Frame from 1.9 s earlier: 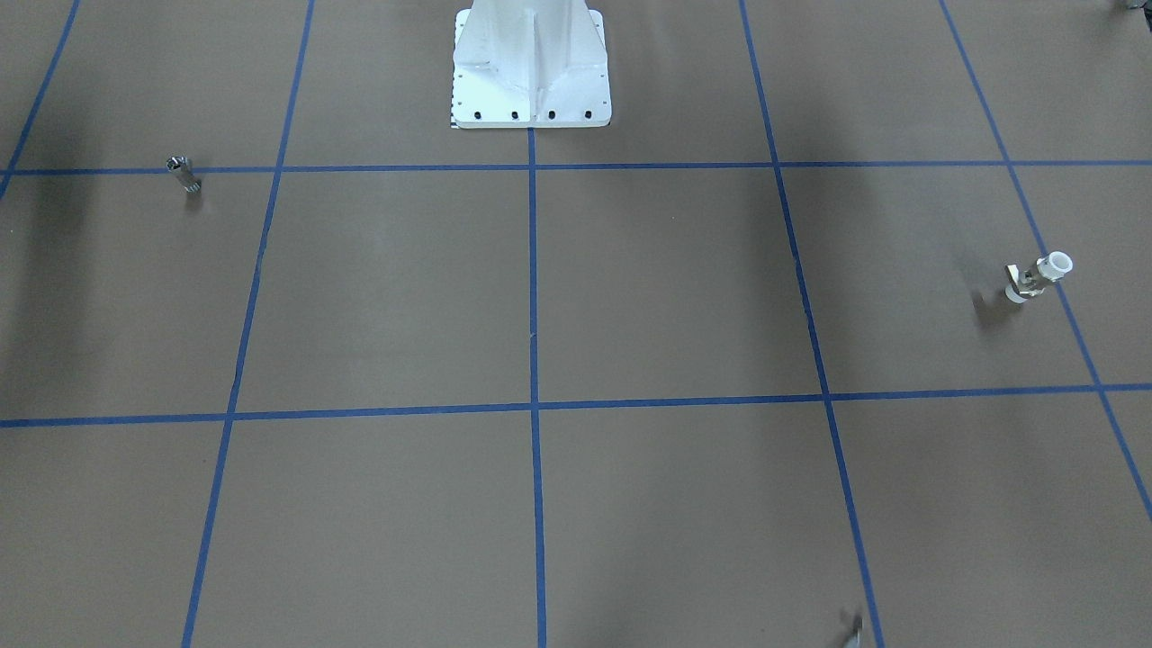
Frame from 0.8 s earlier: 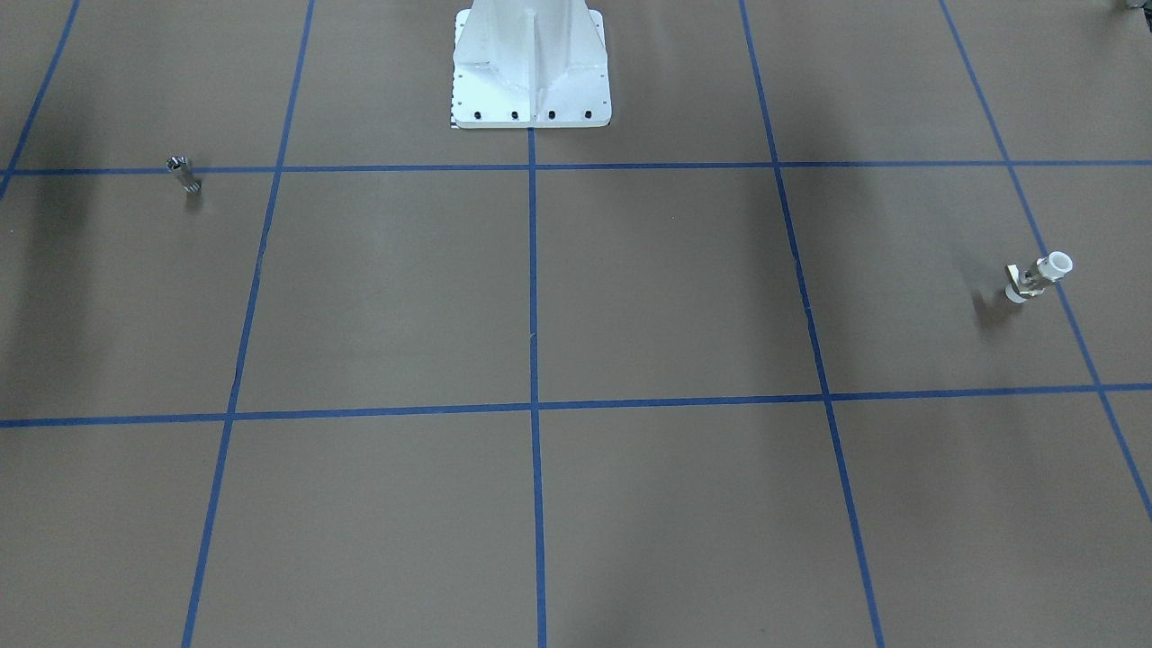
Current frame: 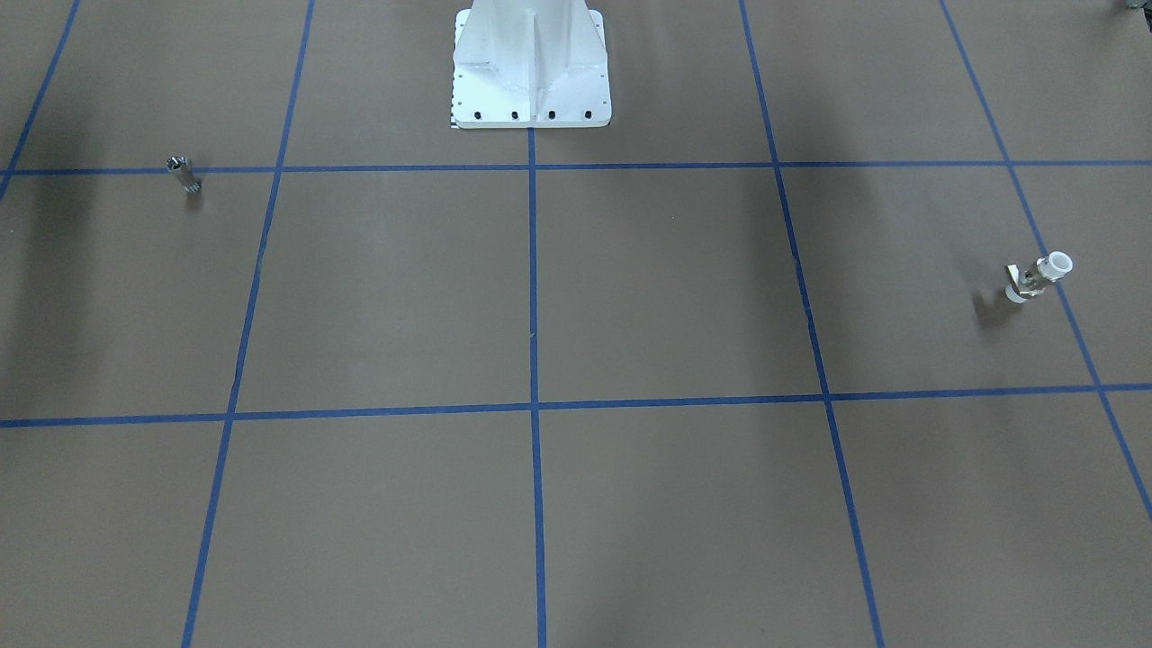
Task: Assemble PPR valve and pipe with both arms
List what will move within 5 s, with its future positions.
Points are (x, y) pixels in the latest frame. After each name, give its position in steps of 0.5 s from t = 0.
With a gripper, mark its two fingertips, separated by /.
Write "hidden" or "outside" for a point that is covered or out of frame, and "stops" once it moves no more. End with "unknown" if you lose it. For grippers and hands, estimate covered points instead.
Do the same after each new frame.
white PPR valve: (1037, 277) (1037, 277) (1037, 277) (1037, 277) (1037, 277) (1037, 277) (1037, 277) (1037, 277) (1029, 276) (1007, 273) (984, 270)
robot's left gripper: outside outside outside/(1137, 192) outside/(1092, 220) (1121, 250)/(1059, 245) (1091, 254)/(1033, 248) (1085, 263)/(1029, 257) (1080, 266)/(1032, 261) (1076, 266)/(1034, 262) (1065, 267)/(1041, 265) (1052, 261)/(1027, 260)

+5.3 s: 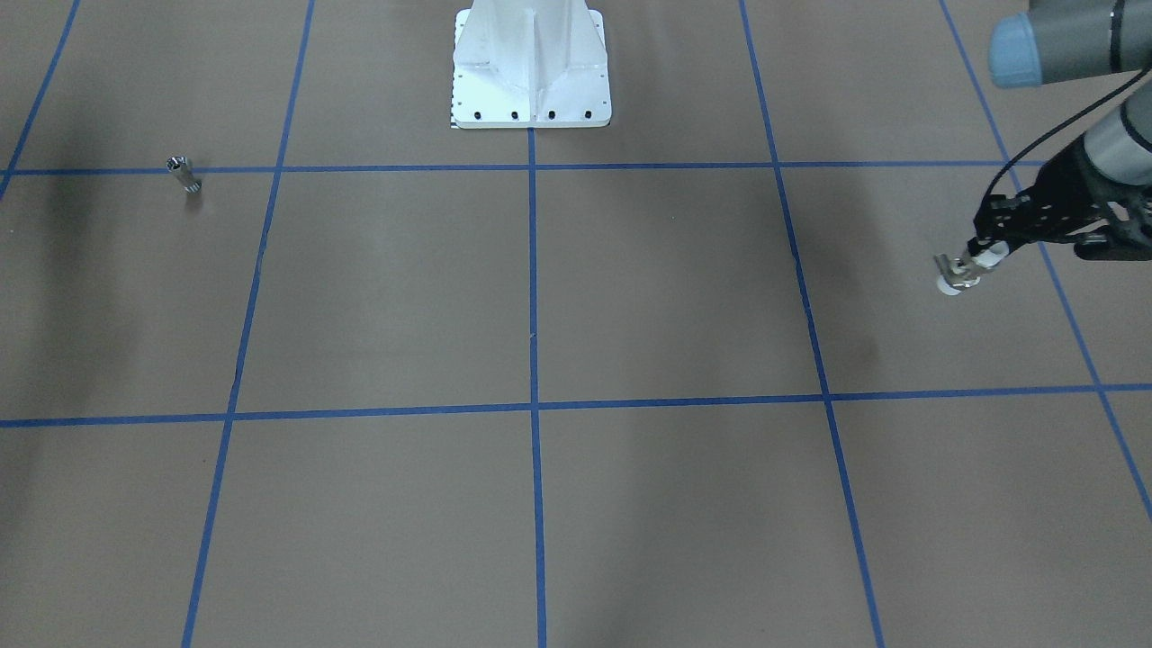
white PPR valve: (970, 268) (820, 273) (671, 277) (557, 281) (540, 281) (529, 280) stops
robot's left gripper: (988, 250)/(963, 250) (738, 238)/(715, 242) (611, 255)/(586, 262) (570, 262)/(546, 270) (552, 263)/(528, 271) (548, 263)/(525, 271) (547, 262)/(524, 270) (547, 260)/(524, 268) (547, 259)/(523, 267) (546, 259)/(522, 266) (554, 257)/(513, 270)

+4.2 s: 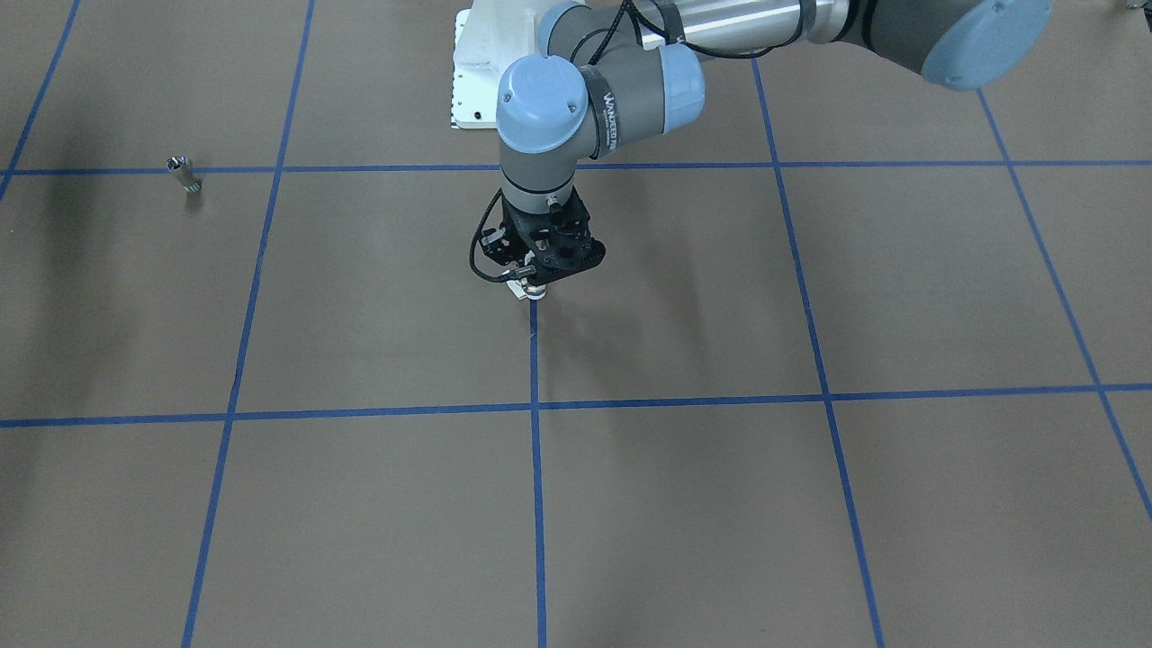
robot's left gripper: (547, 259)/(524, 266) (546, 259)/(520, 267) (556, 251)/(510, 264) (593, 227)/(545, 238) (622, 219)/(574, 231) stops
robot's right gripper: outside outside outside (65, 255)/outside (178, 210)/(115, 222) (202, 182)/(141, 192) (204, 171)/(147, 179) (207, 169)/(153, 175) (210, 169)/(160, 174) (200, 174)/(172, 176) (196, 174)/(177, 176)

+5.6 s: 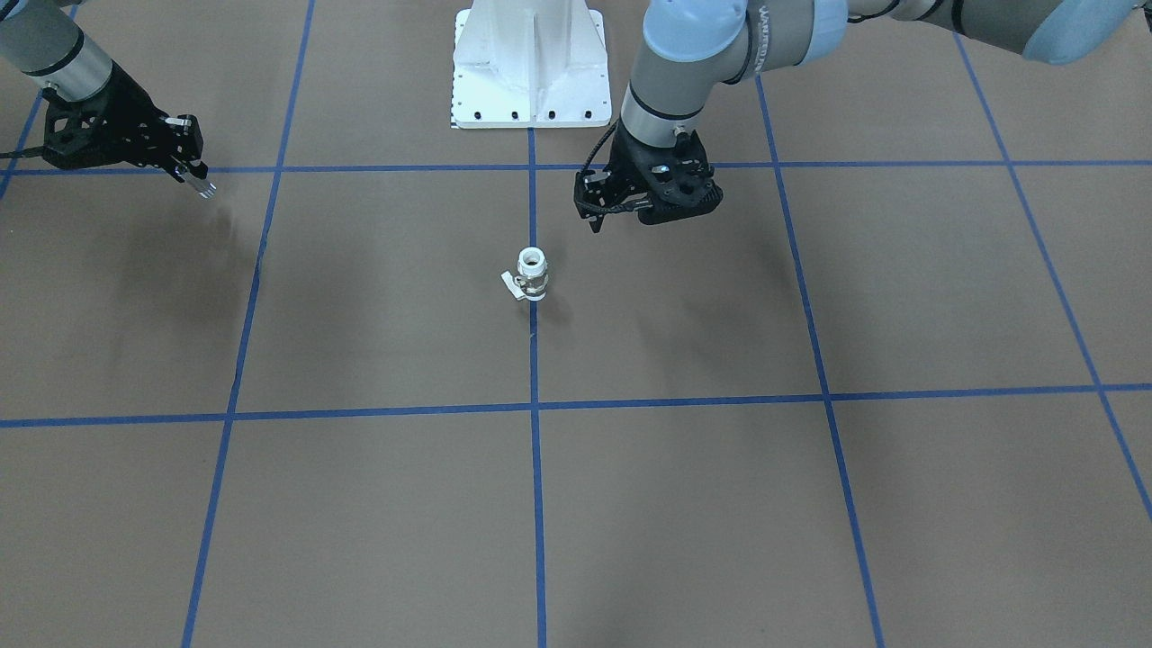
small metal pipe fitting: (196, 180) (281, 212) (384, 223) (482, 227) (528, 238) stops
robot's left gripper: (650, 218)/(602, 227) (730, 227)/(681, 233) (806, 235)/(755, 238) (860, 242)/(808, 242) (898, 246)/(847, 241) stops
robot's right gripper: (210, 180)/(193, 183) (288, 219)/(269, 220) (407, 218)/(386, 217) (501, 228)/(479, 226) (544, 245)/(522, 242) (548, 244)/(527, 241) (546, 243)/(525, 240) stops

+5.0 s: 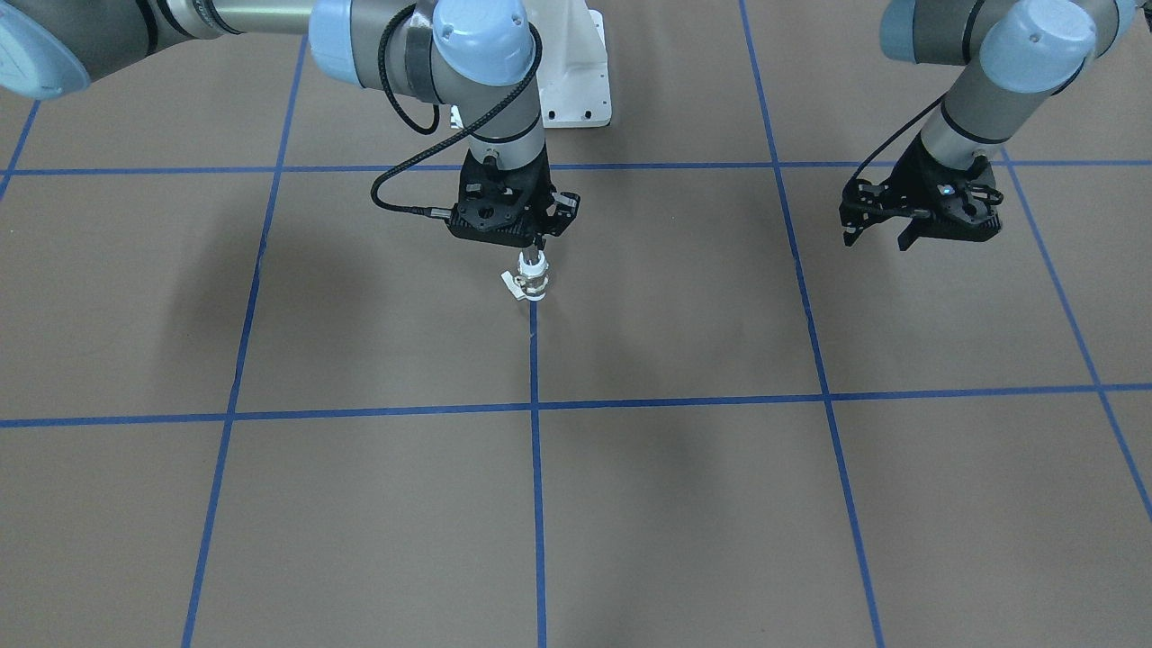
robot's left gripper: (901, 246)/(850, 241) (901, 246)/(850, 241) (901, 246)/(850, 241) (900, 246)/(850, 241) (901, 246)/(850, 241) (900, 246)/(849, 241) (900, 246)/(849, 241) (900, 245)/(848, 241) (900, 245)/(848, 240) (900, 242)/(849, 237) (934, 237)/(883, 230)
robot's right gripper: (542, 252)/(522, 249) (542, 252)/(521, 249) (543, 251)/(522, 247) (543, 251)/(523, 248) (544, 250)/(523, 247) (543, 253)/(522, 249) (542, 254)/(522, 251) (543, 255)/(519, 251) (552, 255)/(510, 249) (541, 237)/(475, 228) (398, 226)/(330, 221)

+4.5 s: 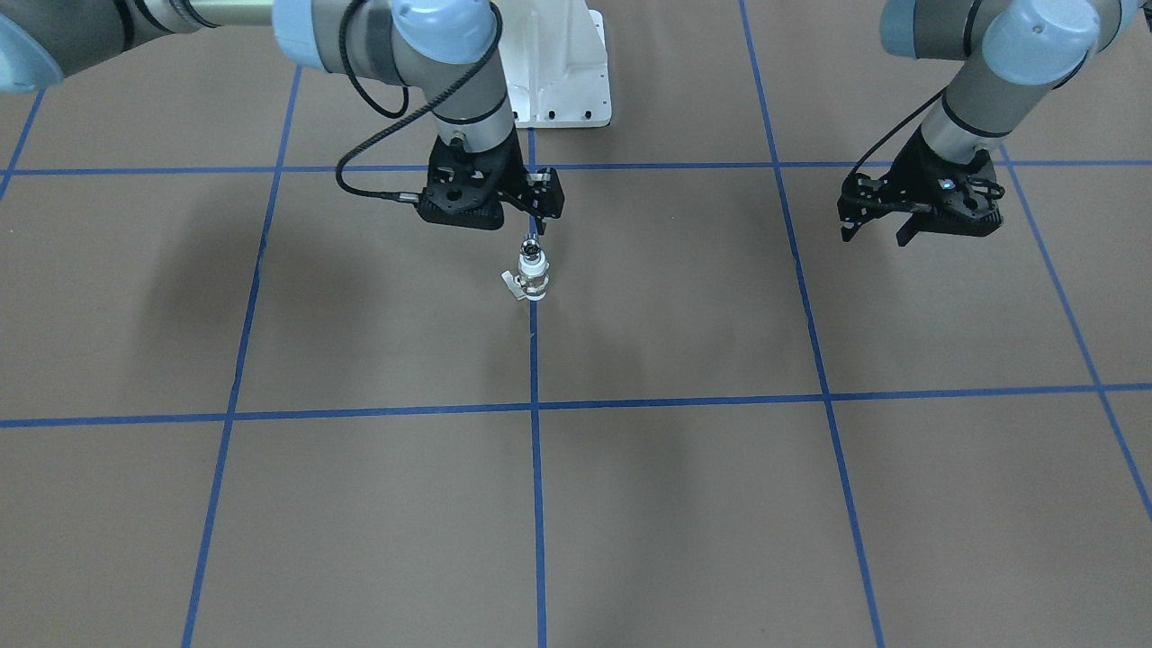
robot's left gripper: (900, 242)/(849, 237) (934, 237)/(883, 230) (1041, 230)/(987, 218) (1146, 214)/(1081, 197) outside/(1129, 193) outside/(1147, 197) outside/(1147, 198) outside/(1147, 200) outside/(1147, 202) stops
robot's right gripper: (541, 237)/(475, 228) (398, 226)/(330, 221) (197, 241)/(124, 242) outside outside outside outside outside outside outside outside

